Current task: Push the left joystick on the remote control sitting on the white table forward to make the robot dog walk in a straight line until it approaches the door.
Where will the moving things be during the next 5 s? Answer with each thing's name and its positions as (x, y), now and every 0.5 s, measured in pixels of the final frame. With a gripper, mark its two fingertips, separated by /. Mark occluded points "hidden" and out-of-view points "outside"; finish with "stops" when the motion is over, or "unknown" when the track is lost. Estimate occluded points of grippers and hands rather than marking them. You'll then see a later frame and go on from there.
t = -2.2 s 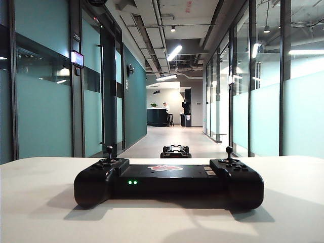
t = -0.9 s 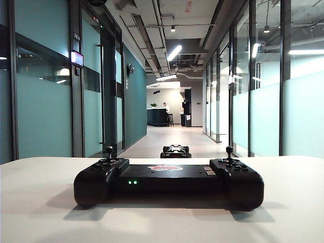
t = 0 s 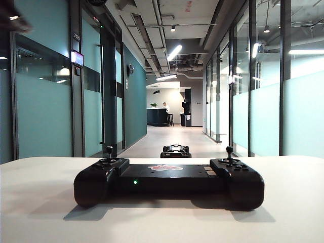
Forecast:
black remote control: (169, 183) (169, 183) (169, 183) (169, 183) (169, 183) (169, 183) (169, 183) (168, 182) (167, 180) (174, 179) (184, 181)
robot's left gripper: (33, 30)/(33, 30) (58, 35)/(58, 35) (68, 54)/(68, 54) (73, 70)/(73, 70) (82, 61)/(82, 61) (83, 60)/(83, 60) (83, 60)/(83, 60) (83, 60)/(83, 60) (83, 60)/(83, 60) (89, 66)/(89, 66) (103, 92)/(103, 92)
robot's right gripper: outside (284, 67)/(284, 67) (271, 97)/(271, 98) (250, 103)/(250, 103) (232, 140)/(284, 153) (225, 172)/(277, 181) (219, 179)/(267, 186) (209, 192)/(257, 200) (217, 194)/(254, 199) (231, 195)/(262, 199) (239, 197)/(272, 200)

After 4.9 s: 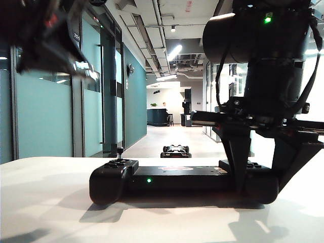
black robot dog: (176, 152) (176, 152) (176, 152) (176, 152) (176, 152) (177, 151) (179, 148) (180, 145) (182, 142) (184, 139) (185, 138)
robot's left gripper: (99, 80)/(99, 80) (117, 121)/(117, 121) (128, 146)/(128, 146) (133, 155)/(133, 155) (135, 156)/(135, 156) (135, 156)/(135, 156) (135, 156)/(135, 156) (135, 156)/(135, 156) (135, 156)/(135, 156) (135, 156)/(135, 156) (131, 84)/(131, 84)

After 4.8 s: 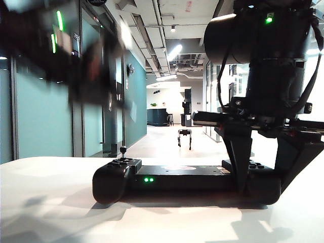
robot's left gripper: (138, 120)/(138, 120) (102, 15)/(102, 15) outside (66, 4)/(66, 4) (64, 28)/(64, 28) (38, 34)/(38, 34) (23, 19)/(23, 19) outside outside outside outside
robot's right gripper: (240, 198)/(273, 201) (238, 199)/(275, 202) (231, 191)/(281, 197) (289, 112)/(290, 113) (285, 53)/(286, 53) (284, 48)/(285, 48) stops

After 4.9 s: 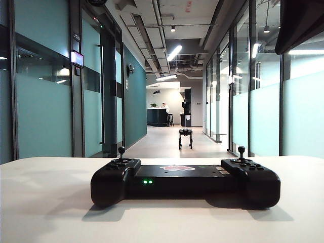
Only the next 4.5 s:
robot's right gripper: (284, 48)/(285, 48) (284, 48)/(285, 48) (284, 48)/(285, 48) (297, 36)/(298, 36) outside outside outside outside outside outside

